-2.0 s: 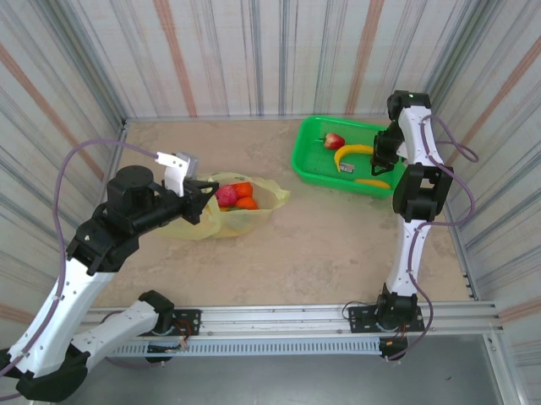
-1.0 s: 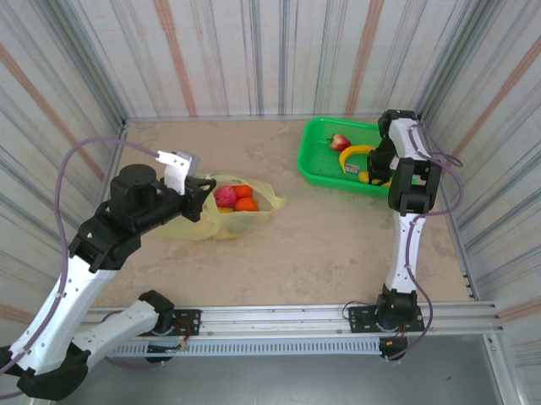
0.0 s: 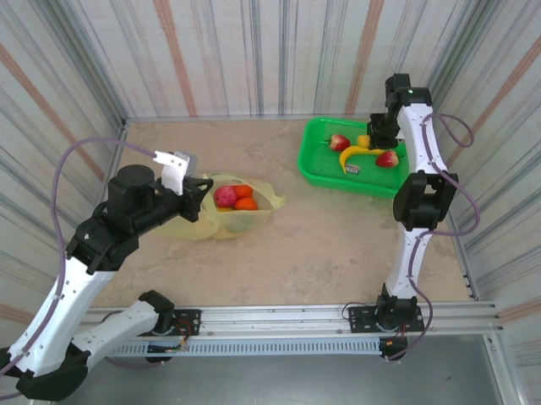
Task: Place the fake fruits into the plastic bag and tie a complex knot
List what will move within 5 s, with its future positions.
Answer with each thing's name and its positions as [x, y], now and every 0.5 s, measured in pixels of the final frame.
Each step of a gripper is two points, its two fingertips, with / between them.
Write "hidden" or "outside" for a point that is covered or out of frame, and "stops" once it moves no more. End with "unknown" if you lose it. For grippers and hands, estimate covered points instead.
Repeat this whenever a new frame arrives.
yellow mango: [377, 142] [320, 126] [256, 172] [229, 194] [221, 203] [212, 213] [207, 216] [207, 217] [207, 217] [207, 218] [212, 222]
pinkish-red round fruit: [225, 197] [225, 197] [225, 197] [225, 197] hidden hidden [225, 197] [225, 197] [225, 197] [225, 197] [238, 200]
orange round fruit: [245, 206] [245, 206] [245, 206] hidden hidden hidden hidden [245, 206] [245, 206] [245, 206] [256, 215]
red-orange fruit: [242, 192] [242, 191] [242, 191] hidden hidden [240, 189] hidden [242, 189] [242, 189] [242, 189] [256, 194]
small yellow oblong fruit: [225, 232] [225, 232] [225, 232] [223, 231] [223, 232] [223, 232] [223, 232] [223, 233] [223, 233] [223, 233] [236, 235]
robot's left gripper: [211, 183]/[211, 183] [206, 187]/[207, 187] stops
robot's right gripper: [368, 141]/[369, 149] [310, 131]/[317, 134] [250, 181]/[255, 176] [228, 205]/[230, 198] [218, 212]/[219, 205] [214, 223]/[213, 206] [225, 207]/[229, 190] [255, 159]/[266, 146] [273, 180]/[289, 167] [268, 194]/[283, 183] [274, 184]/[274, 184]

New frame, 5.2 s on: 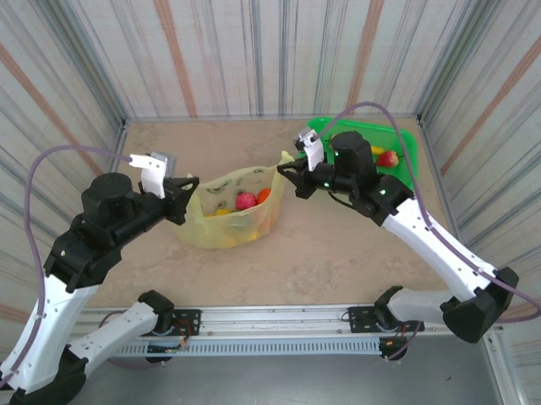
yellow plastic bag: [233, 207] [260, 213] [267, 207] [265, 197] [260, 191] [255, 201] stops
yellow mango: [216, 224] [245, 249] [239, 242] [238, 227] [231, 220] [225, 234] stops
pinkish-red round fruit: [246, 202] [293, 230] [296, 223] [292, 212] [286, 203] [283, 207] stops
orange round fruit: [263, 222] [303, 244] [302, 239] [297, 228] [290, 220] [287, 229] stops
red-orange fruit: [265, 197] [313, 224] [311, 222] [306, 212] [297, 200] [292, 202] stops
dark green avocado: [238, 219] [267, 234] [269, 219] [266, 200] [258, 188] [251, 196] stops
small yellow oblong fruit: [245, 235] [278, 251] [275, 245] [270, 233] [262, 225] [258, 237] stops
robot's left gripper: [198, 181]/[198, 181] [193, 159]/[194, 159] [198, 146]/[199, 146] [201, 138]/[201, 138] [208, 143]/[208, 143] [210, 148]/[211, 148] [212, 149]/[212, 149] [213, 151]/[213, 151] [194, 152]/[209, 153] [197, 180]/[216, 190] [213, 178]/[227, 190]
robot's right gripper: [279, 170]/[279, 169] [301, 157]/[301, 156] [319, 157]/[319, 156] [319, 146]/[319, 146] [316, 153]/[317, 153] [295, 154]/[311, 140] [228, 179]/[241, 157] [207, 166]/[210, 162] [214, 166]/[214, 166] [215, 165]/[215, 165] [214, 170]/[214, 170]

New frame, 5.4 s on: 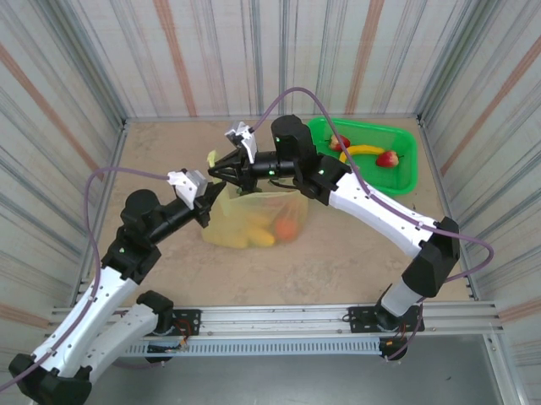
yellow plastic bag: [254, 205] [255, 204] [258, 200] [251, 204] [249, 208] [249, 211] [249, 213] [249, 214] [249, 215] [250, 212] [252, 208]
yellow mango: [227, 236] [227, 236] [227, 233] [223, 241] [223, 249] [224, 252] stops
dark green avocado: [249, 197] [249, 197] [251, 198] [248, 202] [243, 204] [241, 204] [239, 205] [237, 205] [236, 205] [239, 205] [243, 205]
robot's left gripper: [224, 183]/[225, 183] [224, 184]/[225, 184] [210, 177]/[223, 188] [204, 173]/[226, 190] [212, 176]/[228, 191] [210, 165]/[227, 179] [218, 168]/[220, 169] [218, 168]/[219, 168] [218, 168]/[218, 168] [209, 169]/[220, 178] [206, 177]/[230, 205]
robot's right gripper: [210, 172]/[212, 169] [201, 165]/[205, 158] [209, 146]/[209, 146] [210, 149]/[210, 149] [220, 160]/[220, 160] [221, 169]/[221, 169] [222, 181]/[222, 181] [222, 188]/[223, 186] [226, 191]/[226, 190] [227, 168]/[227, 168] [227, 161]/[227, 161]

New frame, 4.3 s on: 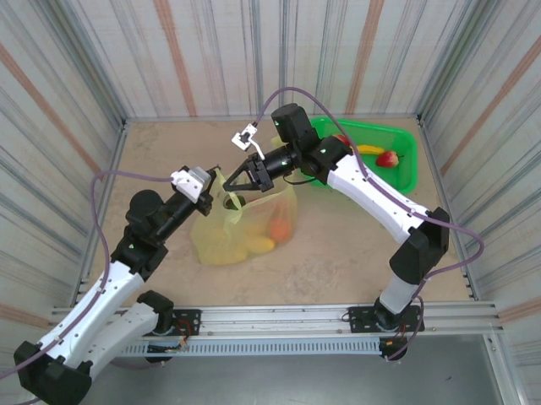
yellow plastic bag: [249, 215] [253, 208] [252, 208] [254, 207] [256, 206] [258, 205] [257, 202] [252, 200] stops
yellow mango: [225, 254] [227, 251] [227, 251] [227, 249] [228, 246] [227, 243] [224, 237] stops
pinkish-red round fruit: [276, 213] [277, 208] [277, 208] [279, 208] [279, 207] [277, 206] [277, 205] [272, 203] stops
dark green avocado: [236, 205] [243, 205] [243, 205] [245, 204] [249, 202] [249, 201] [247, 199] stops
small yellow oblong fruit: [259, 245] [261, 243] [261, 243] [262, 242] [262, 240] [261, 239] [259, 236] stops
robot's left gripper: [218, 168]/[219, 169] [199, 177]/[220, 197] [218, 169]/[245, 196] [228, 177]/[244, 192] [236, 172]/[253, 187] [244, 174]/[246, 175] [239, 170]/[239, 171] [236, 167]/[237, 167] stops
robot's right gripper: [225, 188]/[226, 188] [227, 160]/[227, 160] [226, 162]/[226, 162] [225, 156]/[225, 156] [225, 149]/[225, 149] [234, 142]/[234, 142] [251, 136]/[254, 134] [304, 153]/[318, 138] [303, 179]/[316, 160] [284, 164]/[295, 144] [275, 149]/[275, 148]

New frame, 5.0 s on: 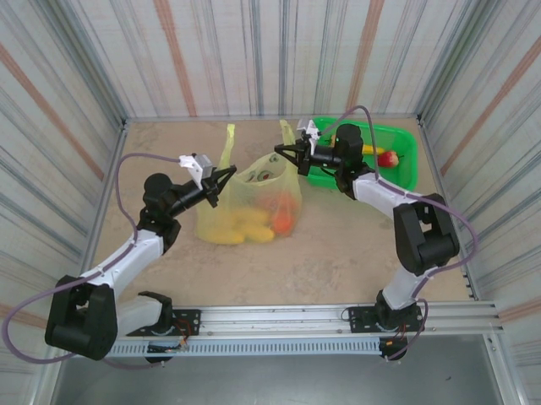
yellow plastic bag: [251, 199] [258, 192] [269, 210] [271, 211] [271, 212] [272, 213] [272, 212] [268, 211] [265, 210] [265, 214] [265, 217]
yellow mango: [222, 235] [229, 218] [243, 238] [246, 241] [246, 242] [246, 242] [246, 242] [247, 243] [247, 244] [246, 246] [245, 248]
pinkish-red round fruit: [272, 203] [281, 201] [289, 210] [287, 206] [285, 206] [285, 207] [285, 207] [282, 205] stops
orange round fruit: [281, 224] [287, 222] [302, 238] [306, 237] [307, 237] [307, 237] [307, 237] [304, 233] stops
red-orange fruit: [287, 204] [294, 207] [308, 220] [311, 217] [313, 216] [313, 216] [312, 216] [310, 214] [306, 213] stops
dark green avocado: [244, 197] [260, 187] [274, 202] [275, 204] [274, 204] [274, 204] [273, 204] [269, 204] [264, 203] stops
small yellow oblong fruit: [258, 233] [261, 226] [276, 244] [281, 243] [281, 244] [281, 244] [280, 244] [280, 242] [280, 238] [279, 240] [278, 242]
robot's left gripper: [235, 168]/[235, 168] [252, 153]/[253, 153] [267, 177]/[267, 177] [269, 180]/[270, 180] [267, 176]/[273, 183] [268, 172]/[274, 179] [270, 176]/[271, 176] [269, 178]/[269, 179] [269, 179]/[269, 179] [267, 189]/[267, 189] [267, 188]/[267, 188]
robot's right gripper: [275, 148]/[275, 148] [280, 156]/[280, 156] [286, 165]/[286, 165] [274, 174]/[274, 174] [271, 176]/[271, 176] [266, 178]/[266, 178] [266, 179]/[266, 179] [276, 178]/[282, 165] [278, 173]/[278, 173] [282, 181]/[292, 162] [282, 146]/[295, 138]

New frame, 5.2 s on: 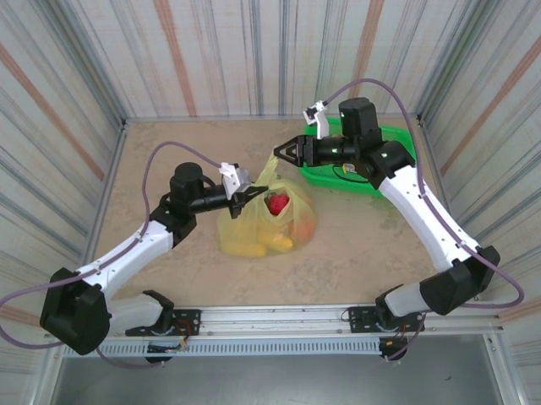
robot's right gripper: [275, 153]/[286, 152] [278, 160]/[278, 160] [285, 212]/[285, 212] [281, 200]/[288, 195] [275, 178]/[282, 173] [283, 201]/[283, 201] [278, 196]/[278, 196] [273, 192]/[273, 192] [272, 193]/[272, 193] [270, 195]/[270, 195] [267, 198]/[271, 195]

